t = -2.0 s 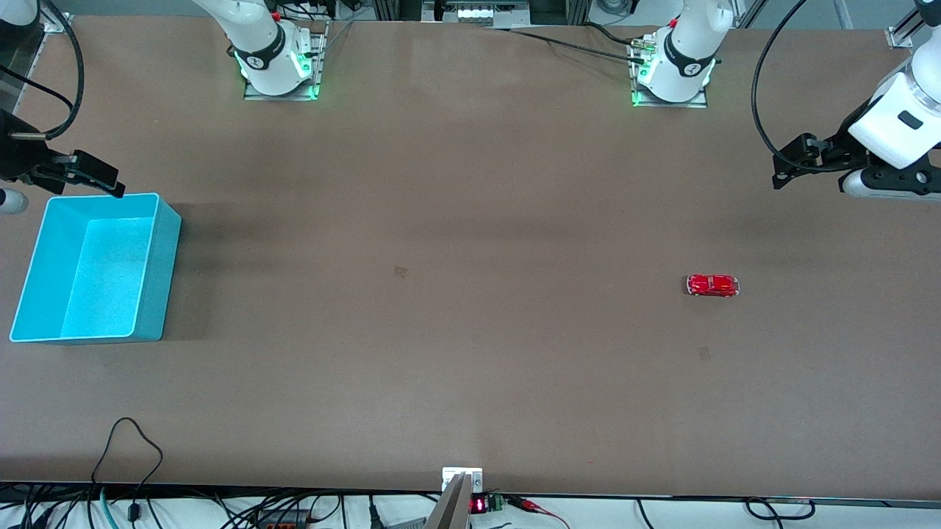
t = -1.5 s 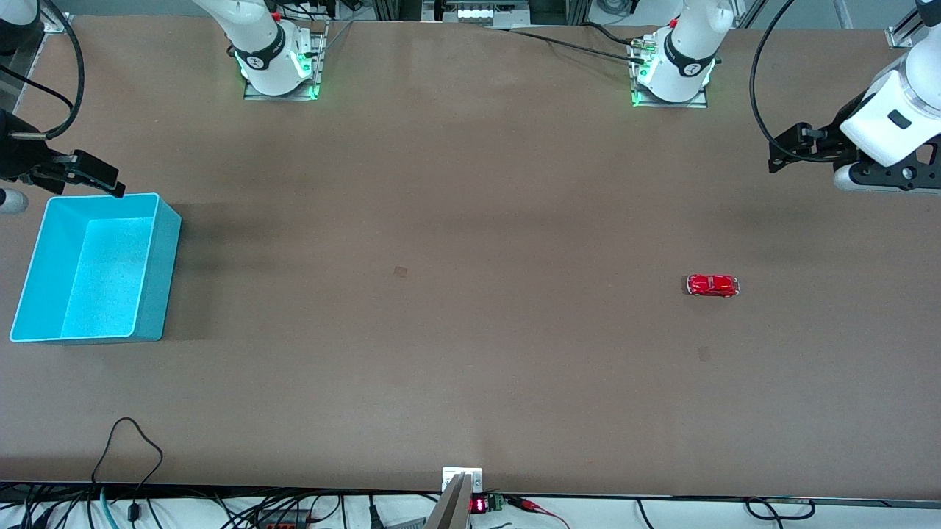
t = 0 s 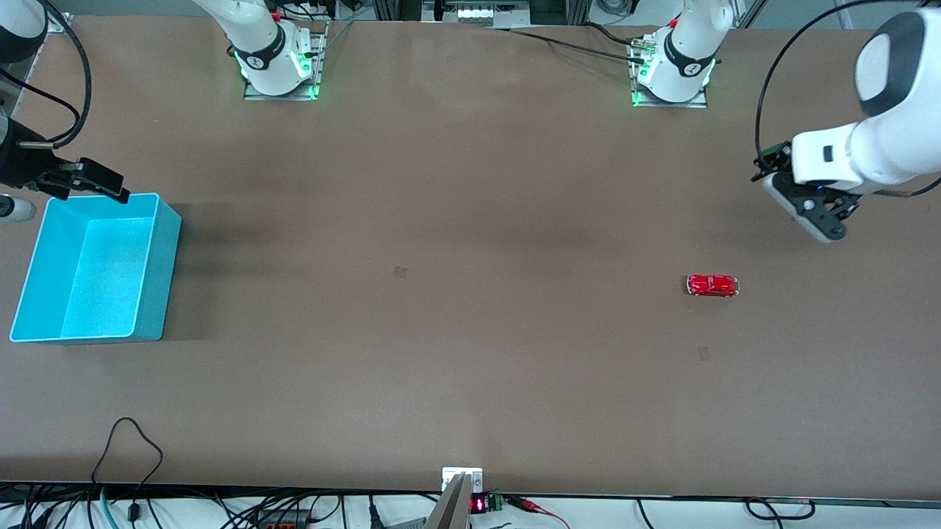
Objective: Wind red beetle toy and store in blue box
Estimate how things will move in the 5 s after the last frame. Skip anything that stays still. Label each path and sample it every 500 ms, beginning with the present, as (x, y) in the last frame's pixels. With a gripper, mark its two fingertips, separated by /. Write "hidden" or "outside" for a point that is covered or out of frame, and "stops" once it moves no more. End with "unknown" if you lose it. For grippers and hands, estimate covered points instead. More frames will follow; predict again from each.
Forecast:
red beetle toy car: (712, 285) (712, 285) (712, 285) (712, 285) (716, 285) (733, 285) (749, 285) (760, 285) (765, 285) (769, 285) (752, 284)
robot's left gripper: (756, 178)/(793, 214) (733, 220)/(752, 259) (725, 257)/(732, 294) (718, 263)/(724, 297) (713, 277)/(716, 293) (713, 277)/(716, 293) (738, 277)/(741, 294) (765, 277)/(769, 293) (765, 277)/(768, 293) (770, 276)/(774, 293) (775, 276)/(779, 293)

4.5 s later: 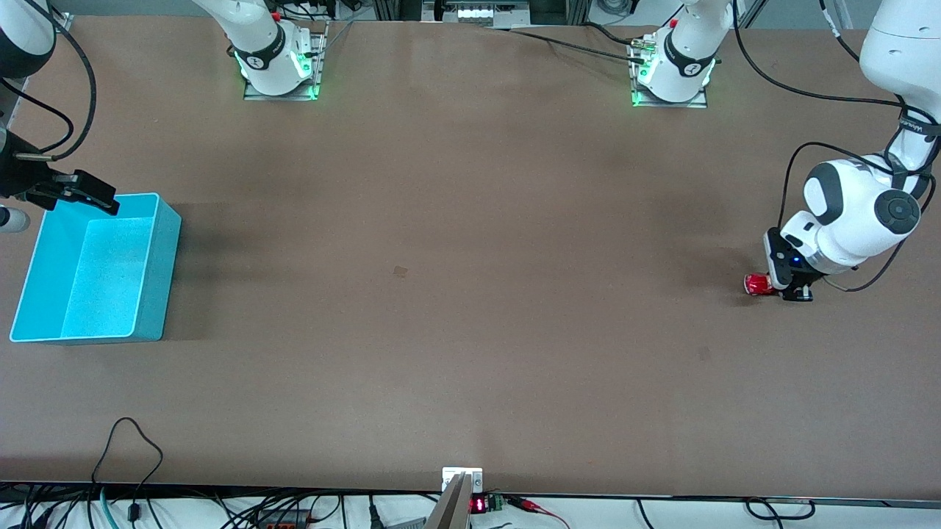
red beetle toy car: (769, 285) (752, 284) (734, 284) (643, 280) (496, 275) (386, 270) (300, 267) (256, 264) stops
robot's left gripper: (771, 276)/(774, 293) (775, 276)/(779, 293) (774, 270)/(779, 297) (779, 263)/(788, 299) (785, 251)/(799, 288) (801, 232)/(822, 270) (814, 215)/(843, 254) (772, 211)/(813, 241) (776, 207)/(830, 221) (813, 181)/(871, 182) (798, 176)/(858, 178)
robot's right gripper: (57, 206)/(114, 210) (57, 206)/(114, 211) (58, 207)/(115, 211) (58, 207)/(115, 211) (57, 207)/(114, 211) (57, 207)/(114, 211) (57, 207)/(114, 212) (57, 207)/(114, 212) (69, 213)/(124, 217) (146, 255)/(197, 253) (195, 276)/(238, 257)

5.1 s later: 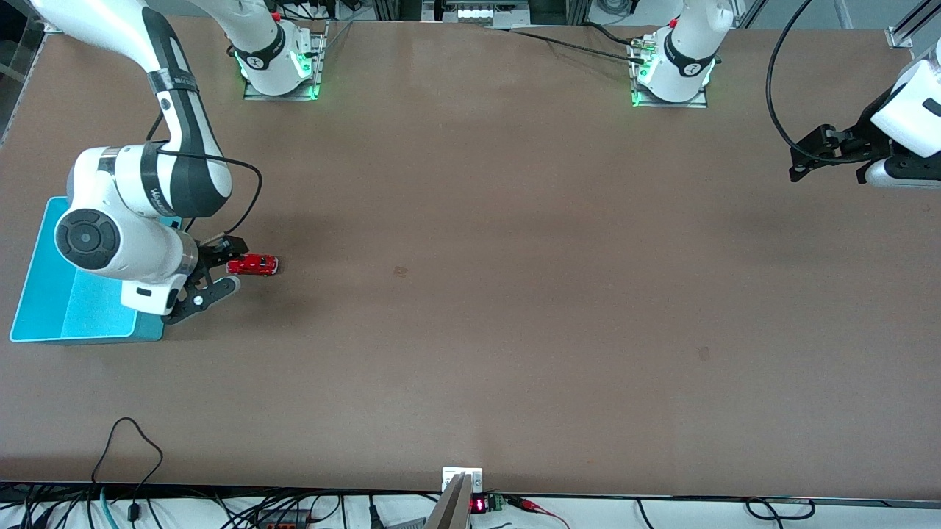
red beetle toy car: (253, 264) (253, 264) (253, 264) (253, 264) hidden hidden hidden (238, 289) (209, 297) (170, 297) (124, 285)
robot's right gripper: (197, 279)/(238, 257) (204, 284)/(240, 256) (209, 286)/(241, 255) (222, 291)/(240, 255) (248, 288)/(262, 252) (252, 283)/(261, 247) (253, 277)/(258, 250) (245, 288)/(250, 270) (201, 304)/(218, 291) (162, 302)/(182, 301) (105, 288)/(126, 290)

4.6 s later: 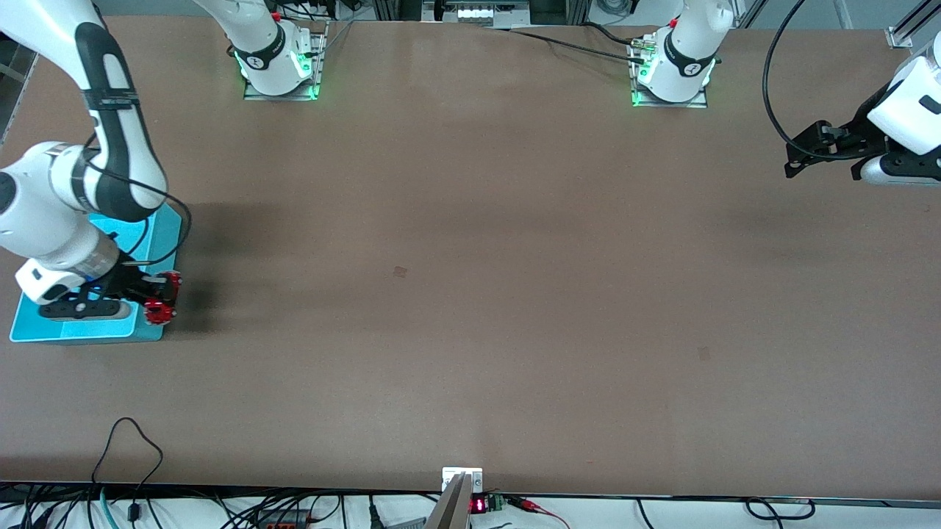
red beetle toy car: (163, 297) (116, 282) (114, 276) (112, 270) (119, 269) stops
robot's right gripper: (150, 302)/(171, 302) (102, 286)/(123, 288) (103, 278)/(122, 278) (100, 273)/(118, 274) (111, 272)/(129, 272) (92, 281)/(127, 283) (50, 277)/(92, 276) (68, 270)/(112, 273) (71, 237)/(119, 244) (53, 210)/(106, 214) (65, 194)/(116, 197)

